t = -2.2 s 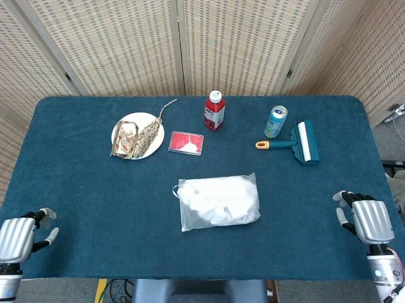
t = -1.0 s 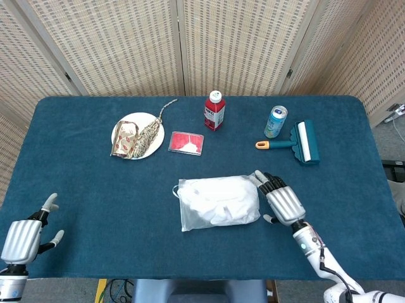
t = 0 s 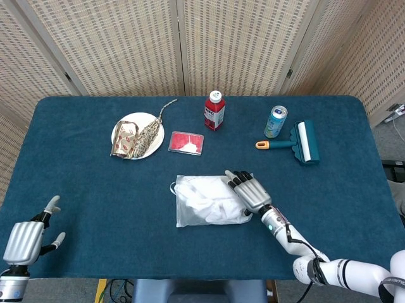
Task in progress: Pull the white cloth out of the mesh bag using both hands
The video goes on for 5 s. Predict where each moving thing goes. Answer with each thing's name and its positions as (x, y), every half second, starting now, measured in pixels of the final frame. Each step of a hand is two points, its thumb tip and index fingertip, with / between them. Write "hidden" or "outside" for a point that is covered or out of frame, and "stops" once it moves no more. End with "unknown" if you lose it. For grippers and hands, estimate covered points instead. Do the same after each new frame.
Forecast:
white cloth: (213, 199) (213, 199) (209, 196) (204, 192) (198, 186) (191, 186) (185, 188) (180, 190) (176, 192) stops
translucent mesh bag: (215, 200) (214, 199) (210, 196) (204, 192) (199, 186) (192, 187) (187, 188) (182, 190) (177, 193) (175, 194) (175, 194)
left robot hand: (64, 234)/(58, 197) (65, 234)/(59, 197) (67, 233)/(61, 196) (68, 229)/(61, 193) (85, 214)/(80, 178) (109, 202)/(109, 172) (122, 203)/(123, 174) (134, 207)/(135, 176) (141, 213)/(143, 179) (143, 216)/(146, 183) (144, 211)/(147, 188)
right robot hand: (243, 213)/(222, 179) (241, 210)/(219, 177) (235, 207)/(220, 183) (232, 203)/(218, 179) (232, 196)/(218, 172) (227, 196)/(213, 171) (223, 196)/(207, 172) (219, 196)/(201, 174) (214, 198)/(196, 176) (211, 199)/(192, 177) (211, 199)/(192, 177)

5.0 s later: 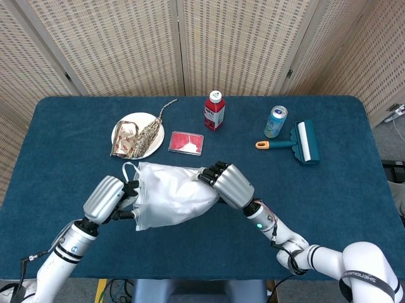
white cloth: (173, 194) (178, 191) (181, 190) (166, 199) (166, 201) (166, 201) (166, 201) (166, 201) (165, 201) (166, 199) (170, 194)
translucent mesh bag: (175, 194) (181, 191) (192, 190) (170, 199) (170, 201) (170, 202) (170, 202) (170, 202) (169, 201) (171, 199) (183, 192)
left robot hand: (144, 211)/(147, 188) (139, 200)/(139, 191) (127, 197)/(127, 190) (128, 203)/(128, 195) (128, 206)/(129, 198) (129, 206)/(130, 199) (129, 206)/(130, 199) (129, 206)/(130, 199) (128, 207)/(129, 199) (126, 207)/(126, 199) (119, 205)/(119, 197)
right robot hand: (211, 199)/(192, 177) (216, 198)/(198, 175) (225, 196)/(209, 171) (233, 191)/(215, 157) (231, 197)/(223, 184) (220, 194)/(213, 183) (214, 184)/(208, 175) (206, 187)/(199, 177) (203, 186)/(197, 178) (203, 183)/(199, 178) (221, 179)/(216, 174)

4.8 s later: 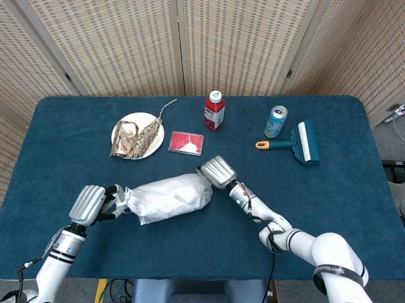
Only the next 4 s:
white cloth: (168, 198) (174, 188) (171, 187) (163, 185) (161, 186) (160, 189) stops
translucent mesh bag: (173, 198) (198, 184) (226, 180) (245, 171) (256, 166) (261, 167) (261, 171) stops
left robot hand: (124, 206)/(123, 198) (112, 204)/(112, 196) (106, 203)/(105, 196) (100, 202)/(100, 195) (98, 202)/(97, 194) (94, 206)/(89, 172) (78, 208)/(72, 168) (51, 215)/(44, 176) (36, 222)/(28, 185)
right robot hand: (208, 181)/(203, 176) (240, 175)/(235, 170) (272, 175)/(268, 169) (292, 174)/(289, 167) (302, 175)/(300, 167) (302, 174)/(298, 140) (327, 182)/(323, 150) (353, 199)/(351, 170) (370, 210)/(369, 184)

